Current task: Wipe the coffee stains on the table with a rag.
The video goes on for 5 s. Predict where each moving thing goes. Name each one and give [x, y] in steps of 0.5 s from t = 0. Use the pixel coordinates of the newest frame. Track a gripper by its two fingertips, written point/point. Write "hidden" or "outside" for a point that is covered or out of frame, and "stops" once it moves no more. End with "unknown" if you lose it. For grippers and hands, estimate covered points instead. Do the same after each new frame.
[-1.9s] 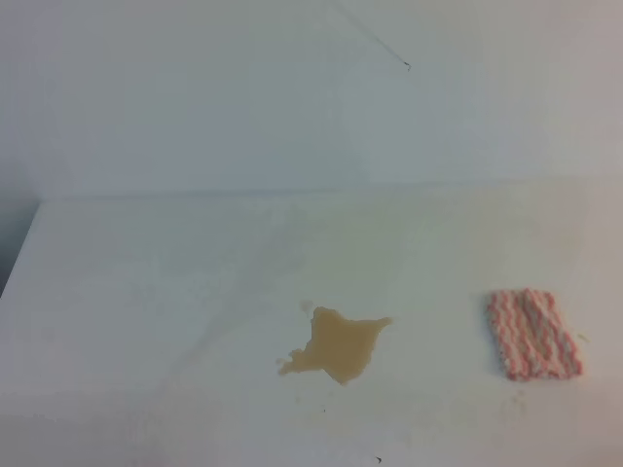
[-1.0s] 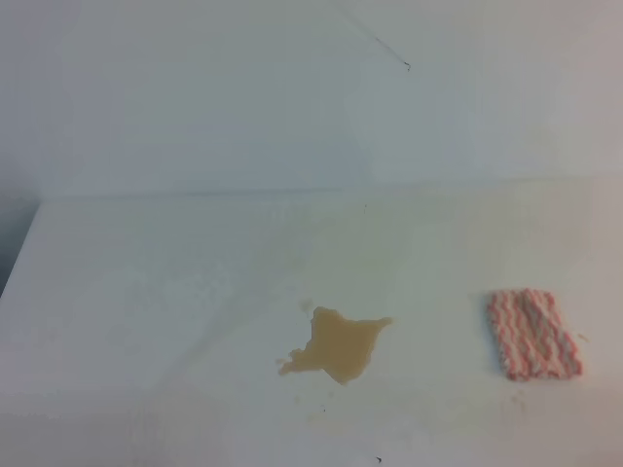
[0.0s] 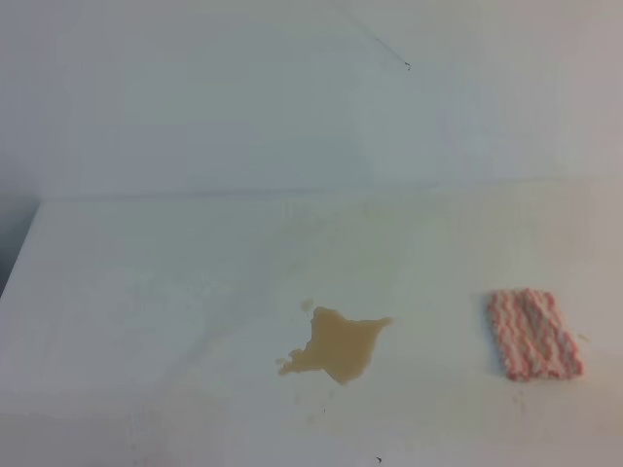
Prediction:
pink and white striped rag: [534, 335] [534, 335] [534, 335] [534, 335] [534, 335] [534, 335] [534, 336] [473, 313] [316, 327] [296, 349] [332, 331]
robot's right gripper: outside outside outside outside [579, 250]/outside [513, 287]/[593, 274] [521, 338]/[557, 332] [473, 296]/[473, 296] [313, 308]/[313, 308] [309, 364]/[310, 364] [350, 336]/[350, 336]

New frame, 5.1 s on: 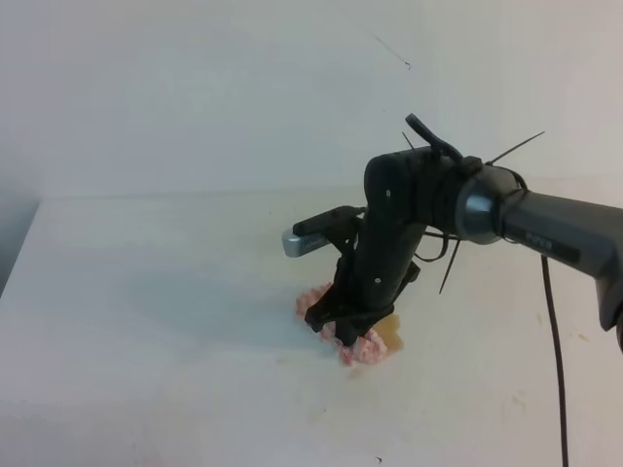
pink and white striped rag: [341, 325] [340, 327] [339, 328] [338, 330] [315, 366] [394, 318] [512, 324] [521, 314] [518, 326] stops
robot's right gripper: [353, 329]/[353, 329] [383, 274]/[383, 274] [383, 311]/[383, 311] [342, 327]/[342, 327] [332, 356]/[332, 356] [415, 327]/[415, 327] [530, 329]/[530, 329] [536, 303]/[555, 302] [518, 266]/[549, 261] [568, 172]/[568, 171] [575, 159]/[575, 159]

